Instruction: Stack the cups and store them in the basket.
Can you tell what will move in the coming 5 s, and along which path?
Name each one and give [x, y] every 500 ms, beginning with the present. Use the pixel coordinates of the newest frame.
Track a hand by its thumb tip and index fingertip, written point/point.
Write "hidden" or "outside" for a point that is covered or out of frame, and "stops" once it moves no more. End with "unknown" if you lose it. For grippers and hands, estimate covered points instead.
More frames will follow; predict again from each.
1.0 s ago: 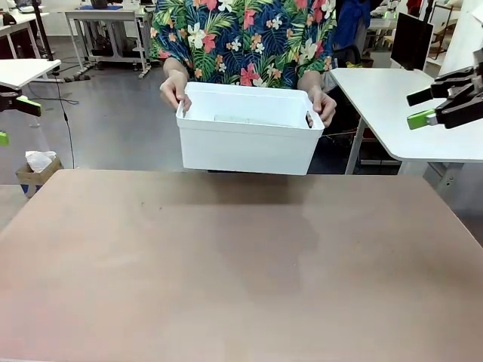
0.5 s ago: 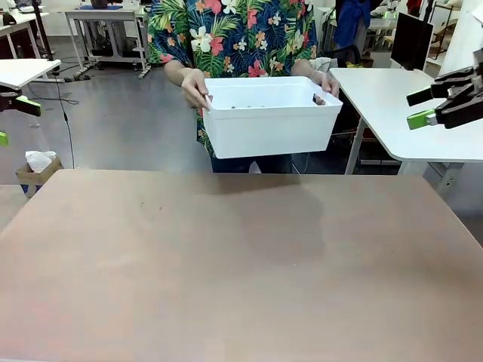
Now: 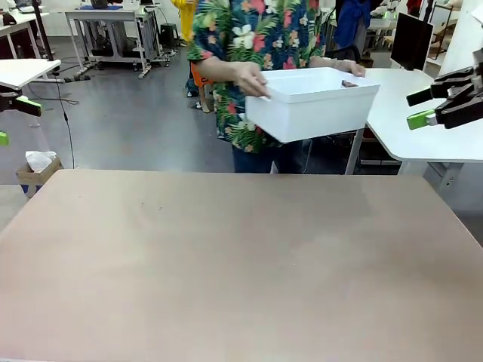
white plastic basket: [309, 103] [362, 84] [392, 73] [408, 69] [413, 72] [413, 81] [413, 89] stops
hand on the left: [266, 83]/[270, 97] [350, 71]/[354, 83] [400, 64]/[403, 74] [426, 59]/[427, 68] [439, 62]/[439, 71] [443, 70]/[443, 79] [445, 78]/[445, 87] [442, 81]/[443, 90] [439, 83]/[440, 94] [423, 88]/[427, 103] [367, 117]/[366, 128]
hand on the right: [355, 73]/[362, 76] [385, 53]/[393, 55] [398, 42]/[405, 45] [399, 39]/[404, 41] [401, 43]/[406, 45] [405, 52]/[411, 54] [407, 59]/[414, 62] [406, 62]/[414, 64] [403, 65]/[411, 66] [392, 64]/[400, 66] outside

